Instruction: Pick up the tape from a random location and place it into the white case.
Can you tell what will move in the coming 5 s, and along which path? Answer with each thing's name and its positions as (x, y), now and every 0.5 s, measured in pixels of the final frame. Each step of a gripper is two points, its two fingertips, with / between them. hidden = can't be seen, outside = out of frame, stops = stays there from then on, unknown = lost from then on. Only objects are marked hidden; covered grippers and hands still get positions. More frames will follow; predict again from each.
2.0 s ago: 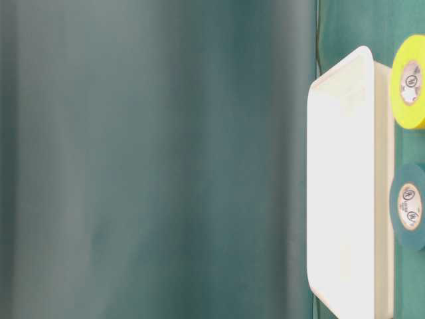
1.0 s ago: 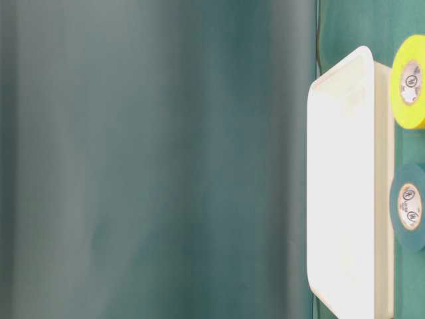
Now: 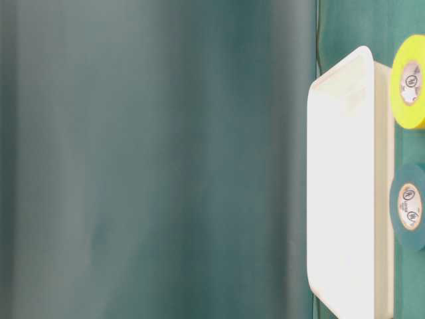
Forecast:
black robot gripper: outside outside (118, 291)/(125, 291) (112, 191)/(122, 193) (119, 150)/(132, 158) (159, 138)/(172, 152) (187, 165)/(198, 182) (195, 185)/(205, 202) (196, 186)/(205, 203) (224, 178)/(229, 195) (314, 183)/(314, 198)

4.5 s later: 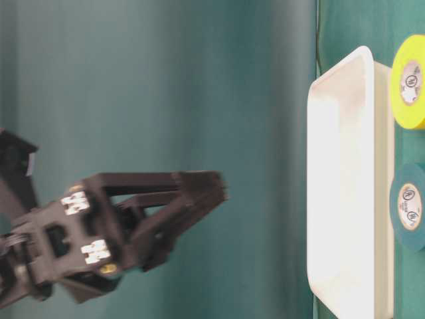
teal tape roll: (415, 207) (415, 207) (415, 207) (415, 207) (415, 207) (415, 207) (417, 209) (405, 211) (365, 212) (323, 218) (248, 227)
black robot gripper: (220, 178)/(226, 195) (310, 183)/(310, 198) (401, 188)/(395, 201) (424, 189)/(419, 201) (424, 188)/(423, 201) (424, 186)/(424, 200) (424, 195)/(424, 204) (415, 199)/(412, 207) (380, 201)/(371, 209) (341, 206)/(330, 214) (258, 219)/(251, 225)

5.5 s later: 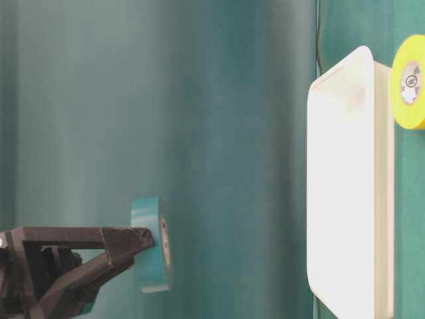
teal tape roll: (152, 245) (145, 243) (145, 244) (146, 243) (146, 237) (144, 236) (142, 236) (145, 235) (165, 234) (184, 233) (211, 233)
black robot gripper: (152, 237)/(150, 243) (145, 237)/(143, 242) (145, 237)/(144, 242) (146, 236)/(144, 241) (147, 228)/(145, 234) (146, 227)/(144, 233) (144, 226)/(142, 232) (147, 224)/(145, 231) (167, 223)/(164, 230) (188, 222)/(183, 230) (216, 221)/(210, 230)

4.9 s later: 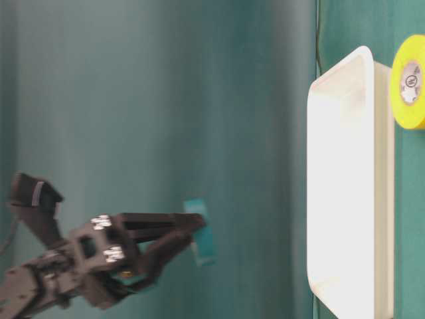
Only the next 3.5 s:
teal tape roll: (200, 232) (254, 235) (308, 238) (340, 233) (357, 225) stops
black robot gripper: (204, 221)/(199, 229) (261, 223)/(254, 232) (318, 225)/(309, 234) (340, 221)/(330, 233) (339, 215)/(329, 231) (341, 211)/(328, 233) (314, 219)/(304, 240) (267, 213)/(262, 235)

